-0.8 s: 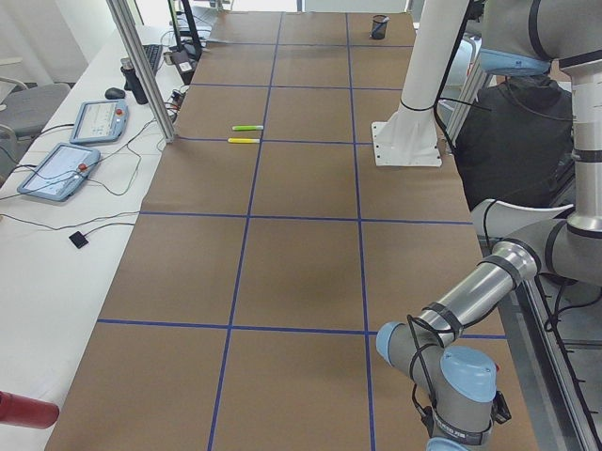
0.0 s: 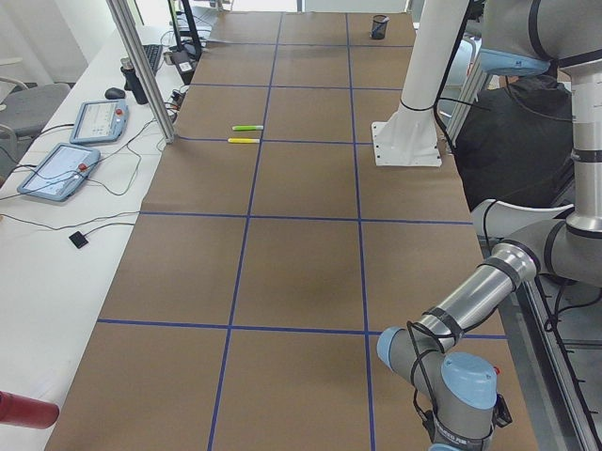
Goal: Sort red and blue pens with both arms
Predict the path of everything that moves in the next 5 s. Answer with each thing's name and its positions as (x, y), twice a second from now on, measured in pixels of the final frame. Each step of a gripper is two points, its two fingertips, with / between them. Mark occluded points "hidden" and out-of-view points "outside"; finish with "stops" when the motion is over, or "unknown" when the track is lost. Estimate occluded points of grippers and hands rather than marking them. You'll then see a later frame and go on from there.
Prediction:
red-capped white marker pen: (480, 385) hidden hidden hidden hidden (455, 388) stops
robot's left gripper: (489, 378)/(484, 373) (491, 378)/(486, 372) (490, 382)/(480, 371) (475, 393)/(457, 371) (412, 408)/(391, 362) (343, 413)/(337, 362) (283, 388)/(291, 341) (249, 350)/(259, 311) (235, 317)/(247, 284) (233, 309)/(244, 277) (233, 309)/(244, 277)

